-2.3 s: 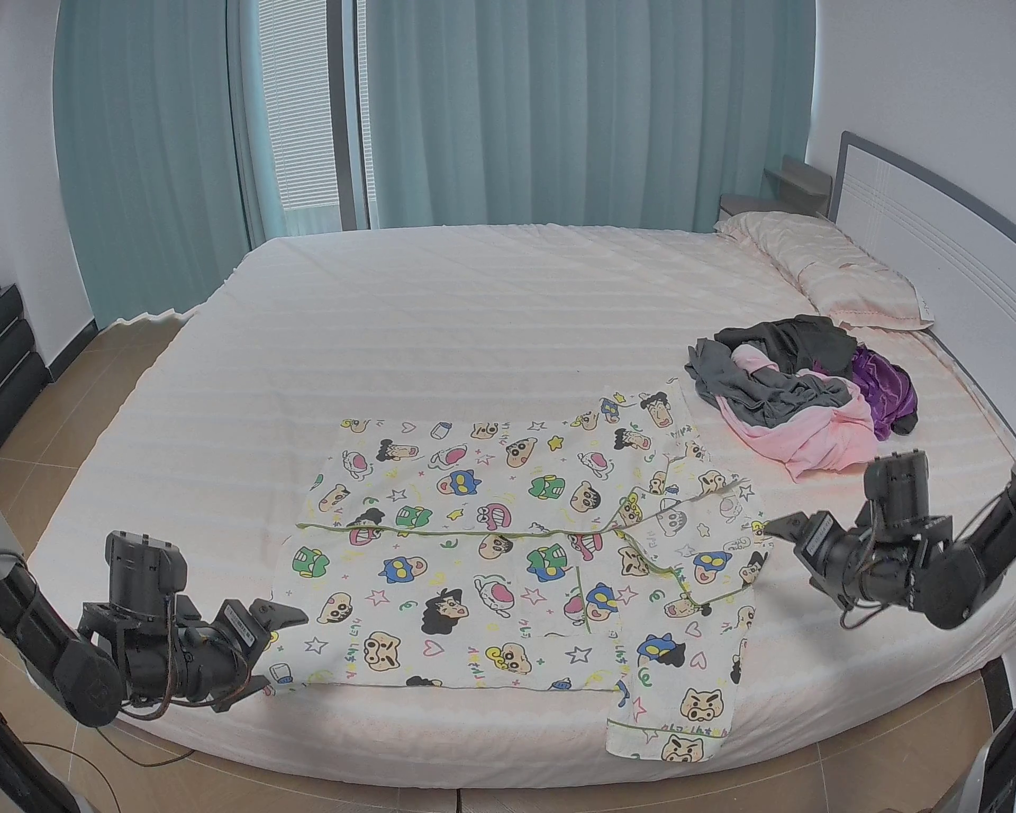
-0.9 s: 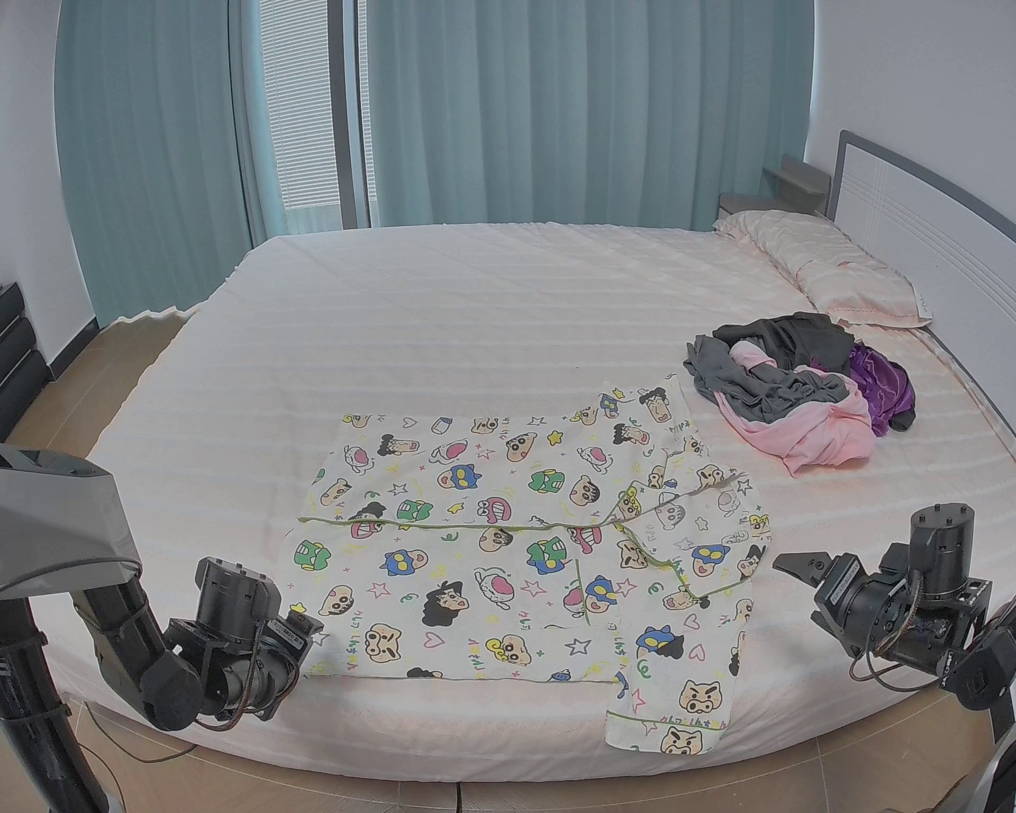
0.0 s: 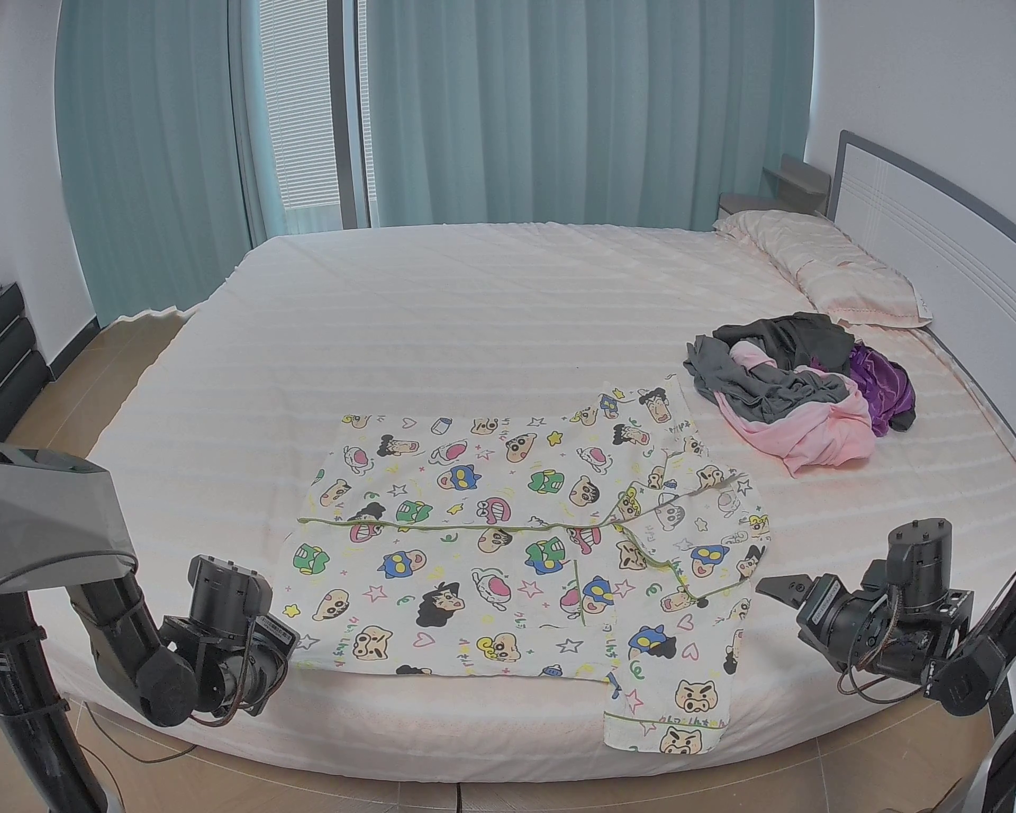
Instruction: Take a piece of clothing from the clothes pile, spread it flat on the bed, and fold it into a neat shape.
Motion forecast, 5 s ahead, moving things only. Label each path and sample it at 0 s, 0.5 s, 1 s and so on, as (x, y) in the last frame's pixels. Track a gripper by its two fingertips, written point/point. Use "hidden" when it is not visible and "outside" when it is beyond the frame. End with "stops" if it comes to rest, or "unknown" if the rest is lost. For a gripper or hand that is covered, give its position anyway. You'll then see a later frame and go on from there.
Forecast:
white cartoon-print pajama shirt: (533, 553) (533, 551) (533, 551) (533, 549) (533, 546) (533, 545) (533, 545) (533, 545) (533, 549) (531, 559) (528, 576)
robot's left gripper: (282, 656)/(284, 652) (285, 644)/(287, 640) (282, 641)/(284, 637) (284, 632)/(286, 628) (290, 636)/(293, 632) (291, 639)/(293, 635) (290, 640)/(293, 637) (292, 640)/(294, 636) (292, 641)/(294, 637) (283, 666)/(286, 664) (278, 702)/(282, 700)
robot's right gripper: (762, 585)/(801, 632) (710, 610)/(761, 639) (695, 619)/(735, 635) (723, 568)/(726, 569) (711, 556)/(760, 581) (721, 639)/(771, 649) (701, 677)/(748, 675) (691, 683)/(735, 680) (717, 690)/(720, 690) (737, 701)/(740, 701) (755, 726)/(757, 725)

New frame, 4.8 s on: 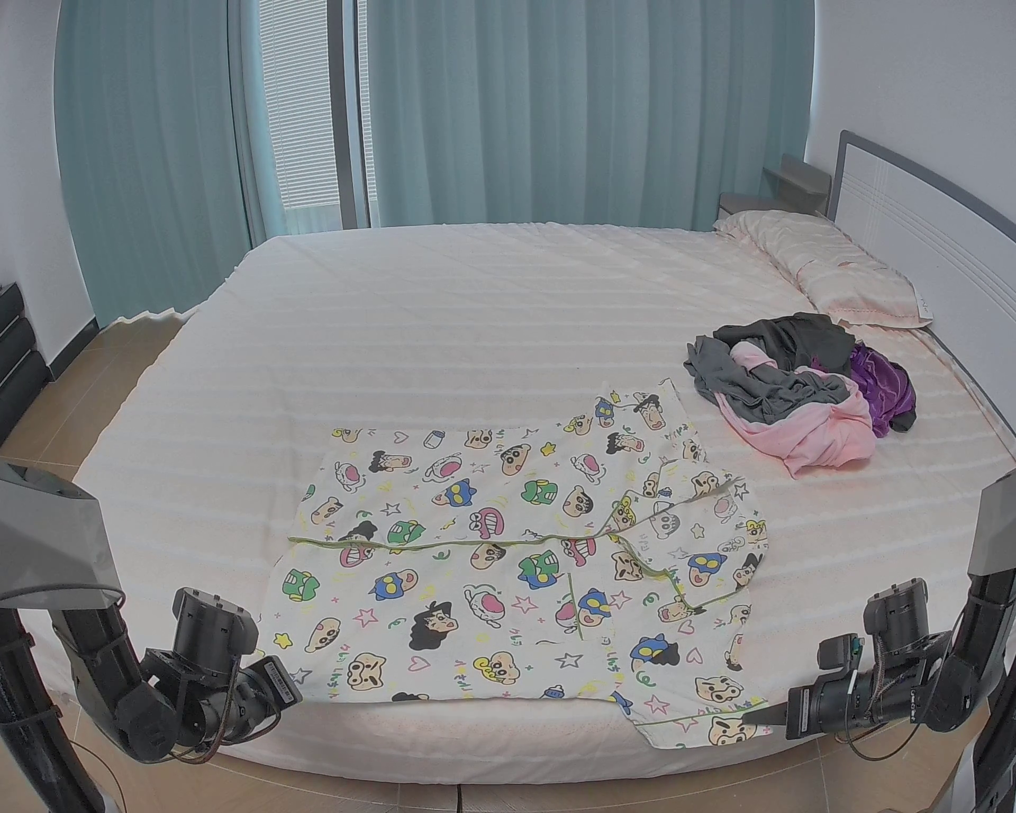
white cartoon-print pajama shirt: (529, 570) (527, 586) (527, 599) (528, 595) (531, 585) (529, 569) (526, 557) stops
robot's left gripper: (276, 690)/(280, 688) (285, 712)/(289, 711) (286, 735)/(291, 735) (286, 720)/(291, 720) (280, 678)/(285, 677) (289, 637)/(293, 636) (288, 591)/(291, 588) (292, 588)/(295, 586) (268, 637)/(273, 636) (266, 659)/(271, 658) (276, 611)/(281, 610)
robot's right gripper: (746, 716)/(749, 716) (769, 747)/(771, 746) (777, 756)/(780, 755) (784, 745)/(787, 744) (783, 708)/(786, 706) (778, 660)/(780, 659) (767, 609)/(770, 609) (761, 569)/(763, 570) (777, 595)/(780, 596) (790, 620)/(793, 621) (778, 587)/(781, 588)

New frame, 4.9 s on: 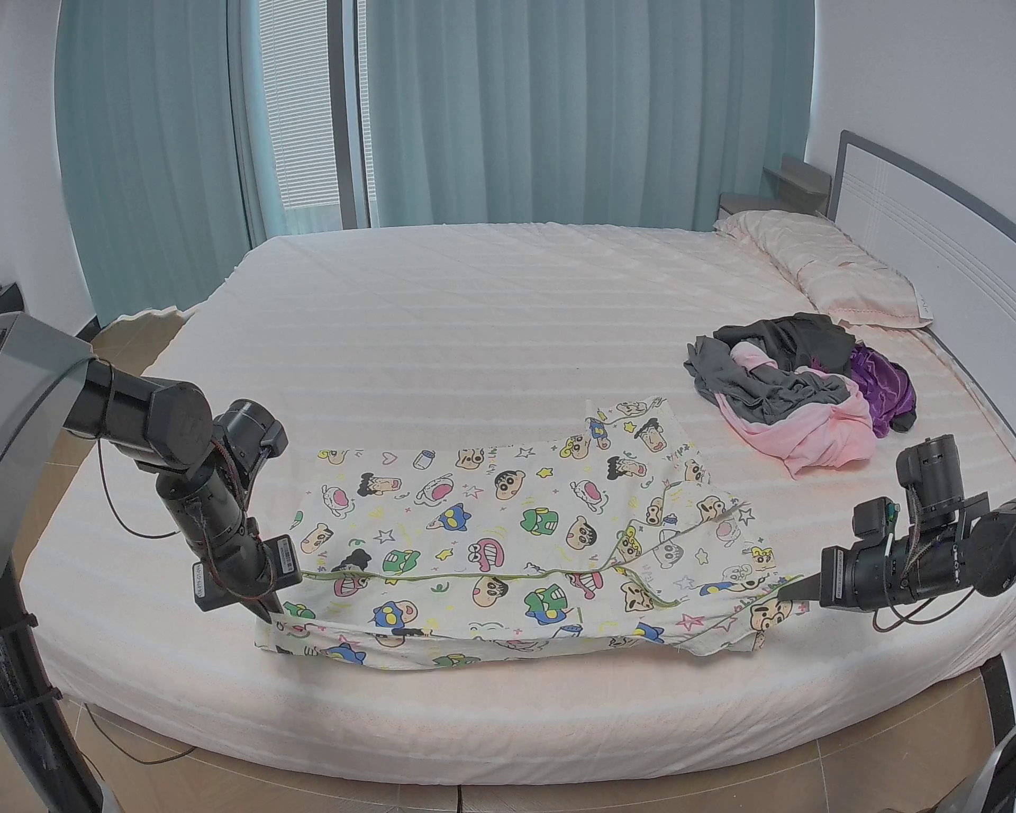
robot's left gripper: (274, 620)/(279, 619) (289, 596)/(294, 594) (304, 579)/(309, 577) (304, 569)/(308, 567) (306, 563)/(315, 558) (268, 583)/(328, 545) (253, 578)/(307, 524) (265, 609)/(314, 550) (264, 615)/(315, 555) (270, 622)/(322, 563) (273, 626)/(325, 568)
robot's right gripper: (782, 593)/(785, 593) (766, 566)/(769, 566) (747, 544)/(750, 545) (732, 530)/(735, 531) (724, 517)/(727, 518) (704, 482)/(752, 528) (692, 493)/(740, 547) (675, 512)/(727, 559) (700, 537)/(703, 541) (711, 522)/(714, 524) (711, 525)/(715, 527)

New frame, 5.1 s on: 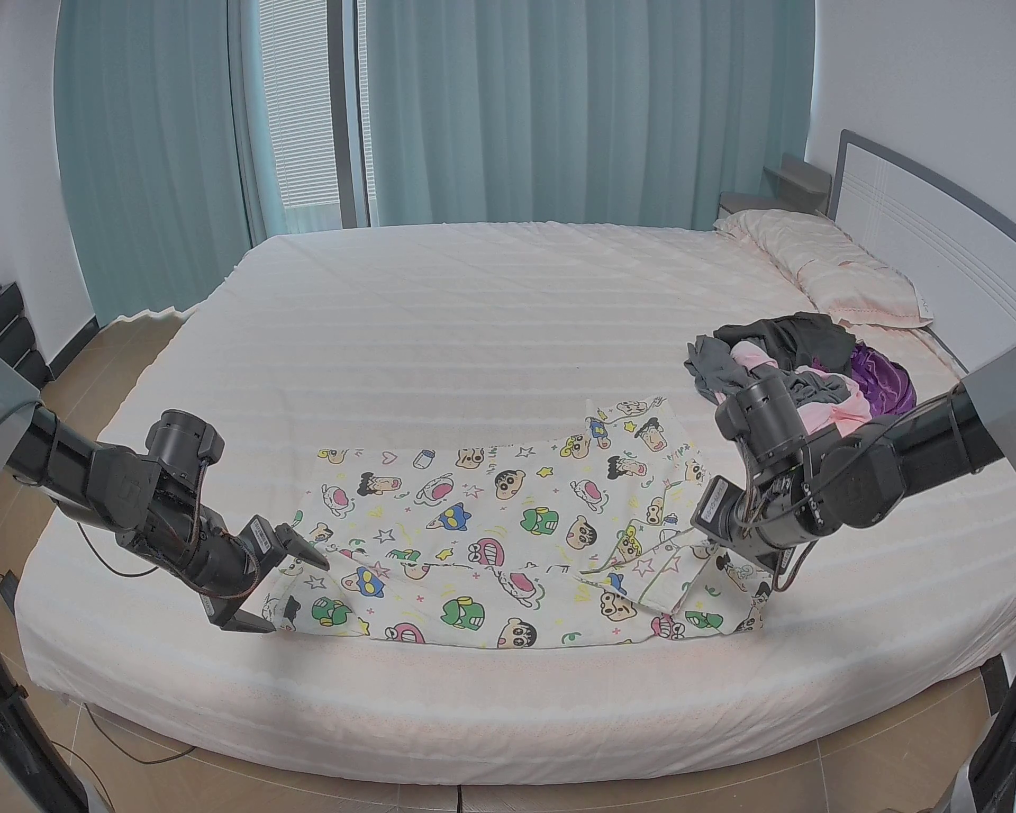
robot's left gripper: (273, 626)/(326, 568) (274, 627)/(327, 569) (277, 631)/(330, 574) (277, 631)/(332, 574) (278, 632)/(332, 574) (278, 632)/(332, 575) (274, 625)/(328, 569) (262, 589)/(318, 563) (274, 581)/(327, 560) (288, 580)/(301, 576) (271, 603)/(274, 602)
robot's right gripper: (715, 538)/(718, 540) (705, 587)/(735, 599) (651, 582)/(728, 613) (547, 554)/(619, 594) (514, 558)/(584, 595) (516, 534)/(586, 562) (548, 540)/(619, 563) (617, 537)/(687, 561) (619, 549)/(688, 571) (617, 555)/(687, 576) (617, 562)/(686, 582)

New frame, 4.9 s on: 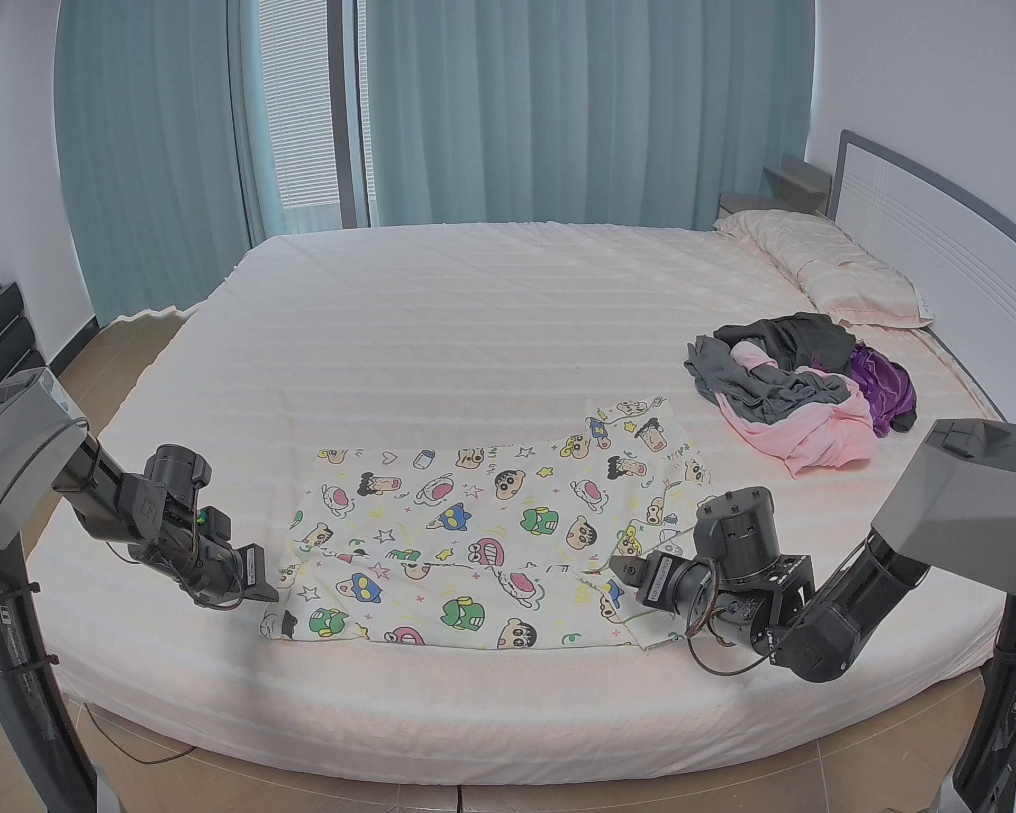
robot's left gripper: (273, 598)/(276, 598) (261, 617)/(264, 617) (226, 619)/(279, 607) (247, 606)/(297, 582) (265, 617)/(315, 594) (271, 621)/(320, 599) (288, 621)/(303, 615) (278, 624)/(280, 623) (261, 626)/(265, 625) (244, 638)/(286, 628) (243, 593)/(294, 560)

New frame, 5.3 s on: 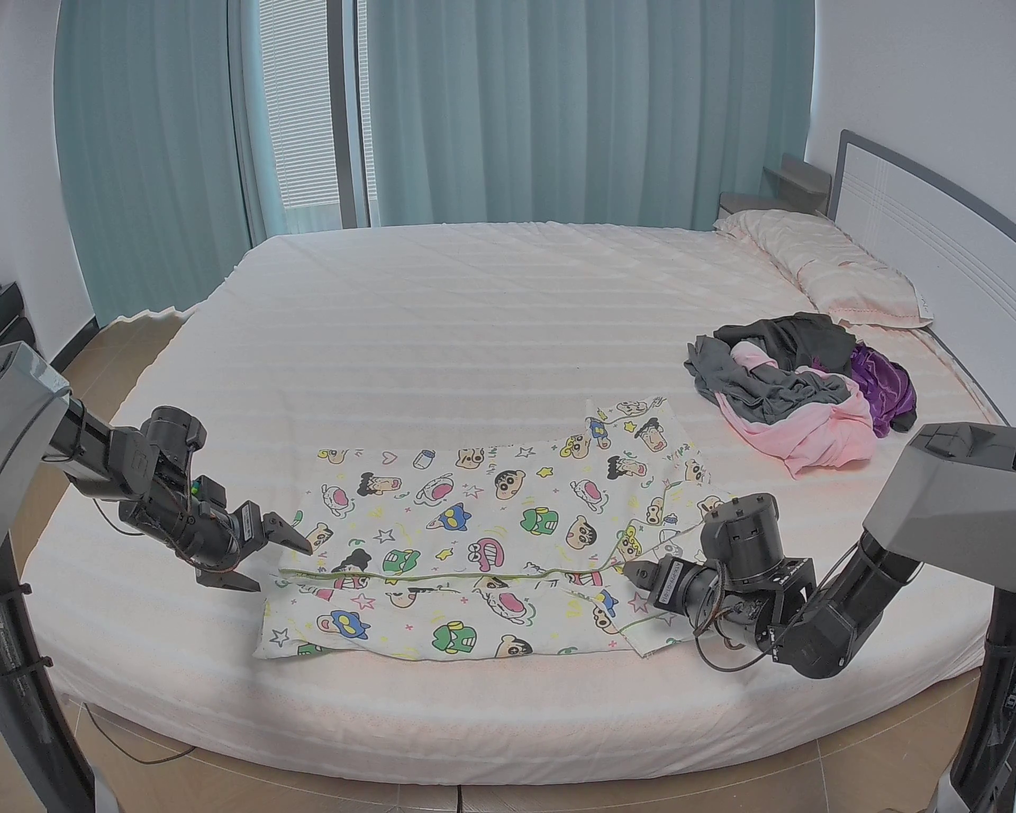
robot's left gripper: (259, 587)/(310, 552) (285, 580)/(289, 577) (284, 574)/(286, 572) (280, 570)/(283, 568) (268, 569)/(271, 567) (276, 557)/(279, 555) (291, 555)/(293, 553) (297, 548)/(300, 546) (299, 549)/(314, 537) (268, 560)/(313, 514) (249, 574)/(286, 511)
robot's right gripper: (630, 565)/(697, 587) (670, 548)/(731, 571) (678, 551)/(733, 567) (705, 579)/(709, 580) (722, 559)/(724, 560) (726, 548)/(729, 549) (725, 544)/(728, 546) (723, 545)/(726, 546) (718, 541)/(726, 545) (720, 509)/(761, 540) (745, 510)/(787, 545)

